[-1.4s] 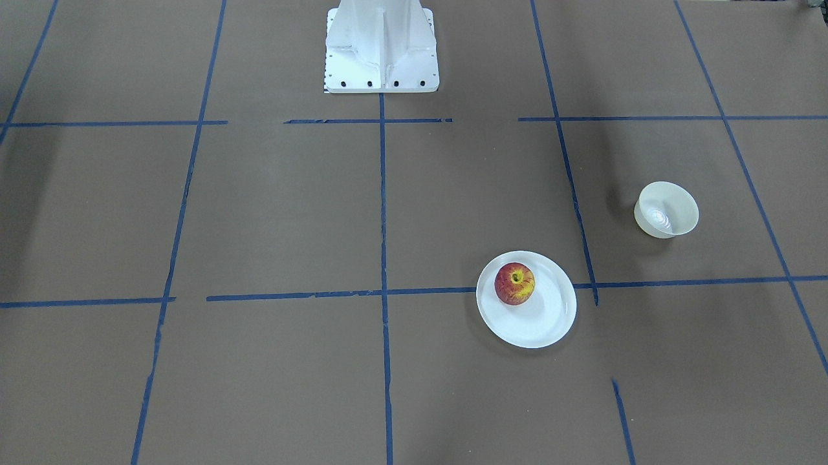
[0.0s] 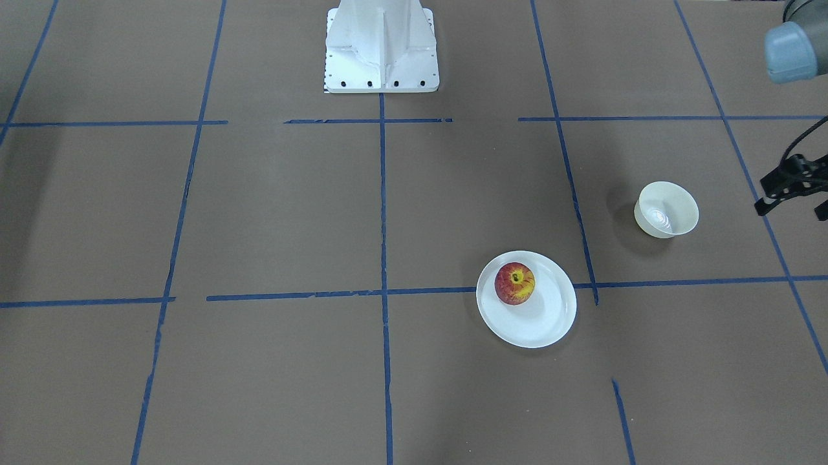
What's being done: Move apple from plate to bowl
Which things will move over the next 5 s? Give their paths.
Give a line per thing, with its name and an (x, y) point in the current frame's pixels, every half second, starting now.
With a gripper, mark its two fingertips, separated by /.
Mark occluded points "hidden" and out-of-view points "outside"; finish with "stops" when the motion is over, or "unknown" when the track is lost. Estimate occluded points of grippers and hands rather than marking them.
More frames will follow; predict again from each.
red-yellow apple: (515, 283) (515, 283) (515, 283) (515, 283) (515, 283) (515, 283) (515, 283) (533, 289) (582, 240) (621, 213) (653, 197)
robot's left gripper: (821, 218)/(764, 213) (669, 247)/(613, 246) (578, 266)/(525, 268) (550, 278)/(501, 280) (541, 282)/(493, 284) (538, 290)/(491, 292) (531, 288)/(487, 289) (541, 293)/(505, 294) (592, 244)/(554, 244) (655, 194)/(619, 193) (681, 186)/(648, 186)

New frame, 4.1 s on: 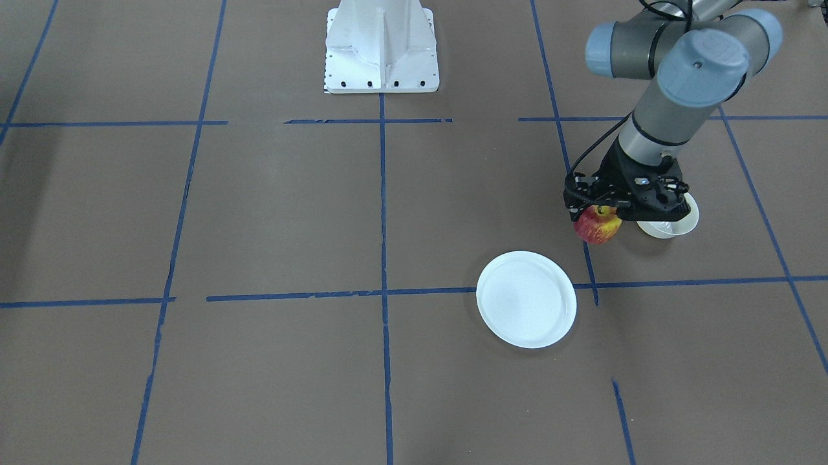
red-yellow apple: (598, 223) (630, 208) (662, 193) (670, 194) (670, 199) (670, 201) (667, 204) stops
robot's left gripper: (609, 226)/(571, 225) (668, 186)/(634, 185) (682, 189)/(649, 188) (678, 200)/(645, 200) (680, 203)/(647, 203) (685, 204)/(648, 203) (699, 204)/(654, 203) (769, 215)/(717, 210) outside/(795, 201) outside outside

